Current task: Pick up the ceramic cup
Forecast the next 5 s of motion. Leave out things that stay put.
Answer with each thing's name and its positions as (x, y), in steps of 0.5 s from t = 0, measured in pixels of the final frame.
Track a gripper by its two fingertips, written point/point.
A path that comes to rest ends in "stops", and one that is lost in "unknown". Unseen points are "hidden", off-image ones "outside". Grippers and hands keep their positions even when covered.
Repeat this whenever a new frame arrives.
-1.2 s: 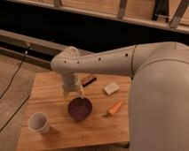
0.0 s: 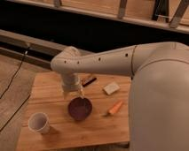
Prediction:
robot's right gripper: (66, 100)/(85, 98) (66, 99)/(85, 98) (66, 99)/(85, 98) (66, 100)/(85, 98) (63, 102)/(81, 98) (55, 108)/(73, 100) (44, 116)/(63, 105) (38, 120)/(56, 107) (33, 125)/(51, 111) (30, 128)/(49, 114) (30, 130)/(49, 116)

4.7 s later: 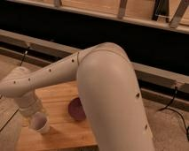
white ceramic cup: (39, 123) (39, 123) (39, 123) (39, 123) (39, 123) (39, 123) (39, 123) (39, 123) (39, 124) (39, 121) (37, 111)
robot's right gripper: (30, 130)/(48, 116) (32, 130)/(50, 116) (31, 130)/(49, 116) (30, 129)/(48, 114) (31, 128)/(49, 114) (33, 125)/(50, 112) (36, 124)/(53, 112) (39, 124)/(54, 113) (45, 120)/(49, 117) (45, 117)/(46, 116) (46, 107)/(48, 106)

